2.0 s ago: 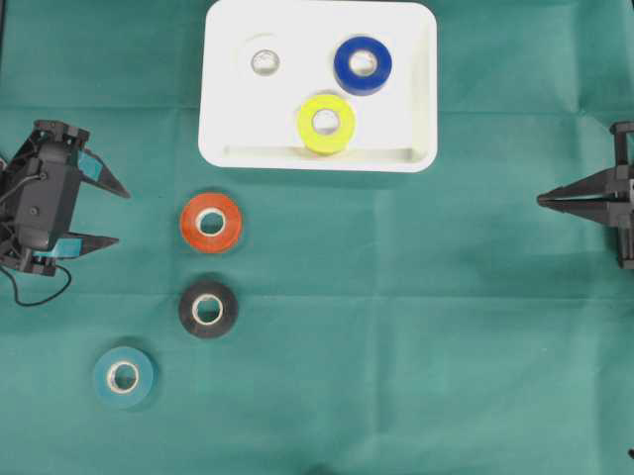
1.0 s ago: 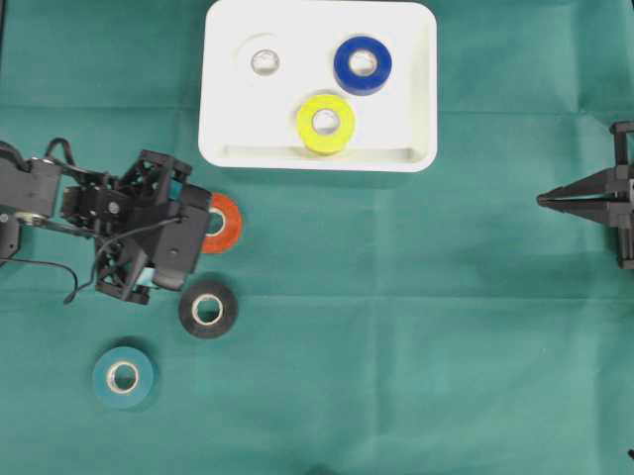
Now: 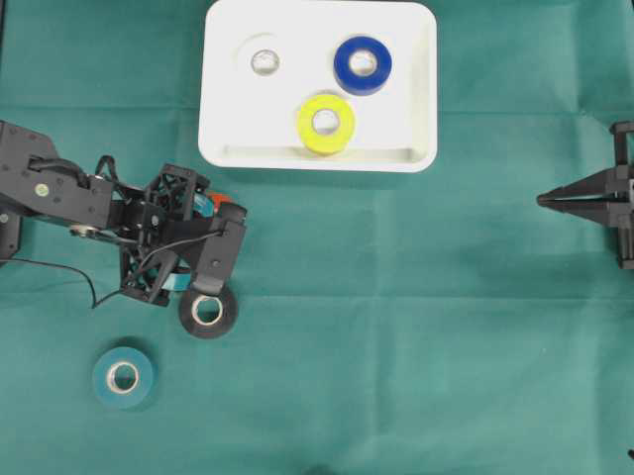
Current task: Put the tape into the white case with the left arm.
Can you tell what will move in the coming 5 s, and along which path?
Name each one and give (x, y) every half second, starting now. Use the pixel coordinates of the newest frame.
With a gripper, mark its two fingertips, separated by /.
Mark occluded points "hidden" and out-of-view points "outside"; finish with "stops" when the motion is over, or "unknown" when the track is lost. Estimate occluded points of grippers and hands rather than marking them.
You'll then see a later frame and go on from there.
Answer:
red tape roll: (211, 223) (211, 223) (211, 231) (211, 230) (213, 226) (236, 159) (254, 112) (263, 125) (265, 118) stops
robot's left gripper: (214, 233)/(198, 276) (217, 235)/(202, 276) (213, 248)/(208, 263) (212, 248)/(207, 263) (216, 246)/(210, 262) (240, 168)/(237, 185) (256, 131)/(254, 147) (267, 113)/(263, 157) (262, 110)/(258, 166) (215, 114)/(211, 171) (142, 130)/(139, 189)

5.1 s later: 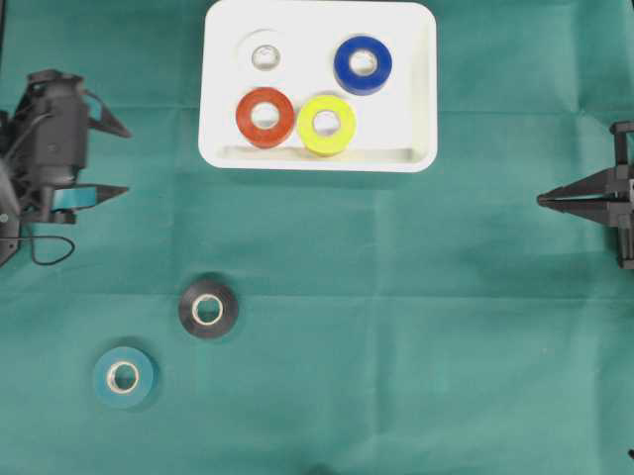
robot's left gripper: (129, 134)/(126, 192) (110, 137)/(106, 198) (110, 209)/(96, 262) (78, 276)/(54, 316) (67, 300)/(38, 338) (99, 319)/(71, 356) (130, 338)/(103, 375) (138, 344)/(112, 379) (150, 352)/(124, 385) (150, 350)/(125, 382) (138, 358)/(128, 370)

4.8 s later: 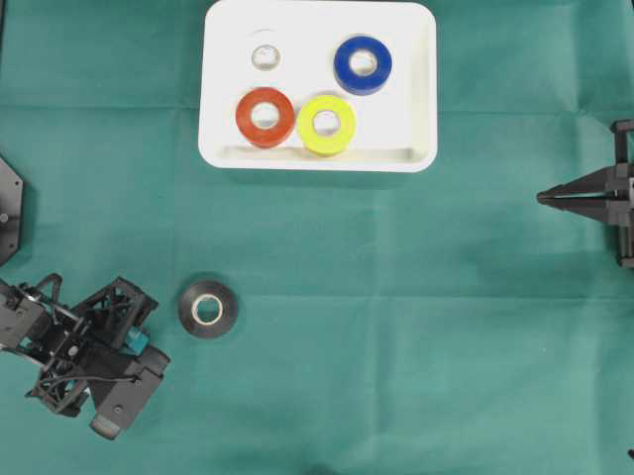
teal tape roll: (124, 377) (125, 381) (129, 398) (135, 370) (148, 294) (154, 210) (154, 172) (193, 161) (287, 140) (358, 122) (381, 113)
robot's left gripper: (143, 358)/(131, 374) (141, 360)/(131, 373) (147, 380)/(137, 394) (136, 369)/(126, 383) (173, 273)/(167, 288) (162, 175)/(160, 190) (153, 145)/(153, 160) (195, 133)/(194, 149) (301, 110)/(301, 125) (381, 88)/(381, 103) (385, 86)/(385, 102)

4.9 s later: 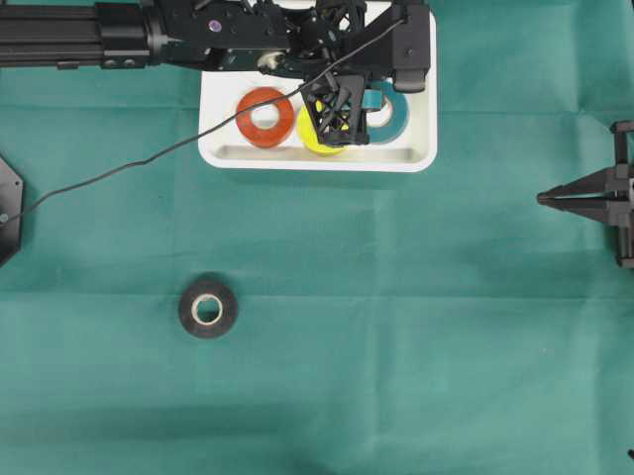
robot's left gripper: (387, 85)/(388, 100) (384, 66)/(385, 122) (344, 73)/(345, 128) (238, 91)/(238, 145) (175, 122)/(173, 177) (106, 128)/(108, 184) (97, 153)/(94, 210) (85, 219)/(63, 273) (122, 226)/(100, 280) (189, 249)/(166, 301) (216, 260)/(193, 311)

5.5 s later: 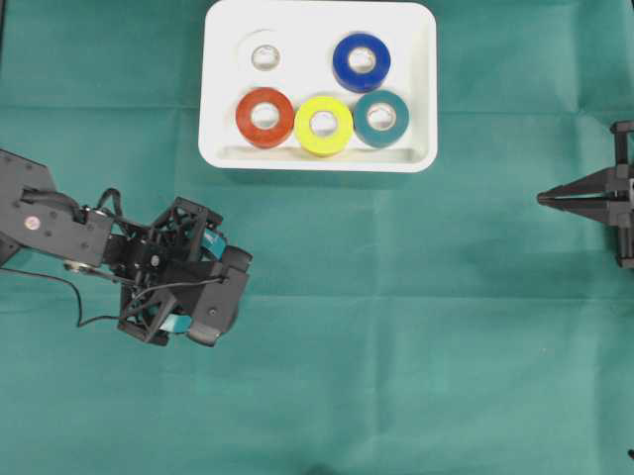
black tape roll: (208, 309) (208, 309) (208, 305) (206, 294) (204, 284) (205, 250) (211, 140) (215, 78) (257, 64) (293, 52) (317, 48)
robot's left gripper: (227, 268)/(205, 315) (234, 267)/(213, 313) (223, 283)/(218, 296) (226, 290)/(219, 303) (209, 295)/(202, 309) (223, 222)/(218, 237) (220, 107)/(219, 122) (206, 47)/(207, 61) (229, 35)/(231, 50) (308, 17)/(308, 32) (323, 14)/(324, 29)

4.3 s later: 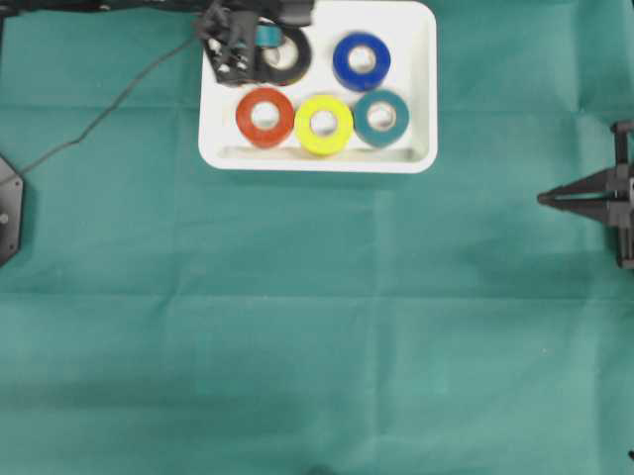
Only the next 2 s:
black tape roll: (281, 55) (310, 47) (316, 61) stops
robot's left gripper: (287, 24)/(287, 39) (321, 11)/(322, 26) (323, 4)/(324, 39) outside/(322, 50) (252, 12)/(253, 71)

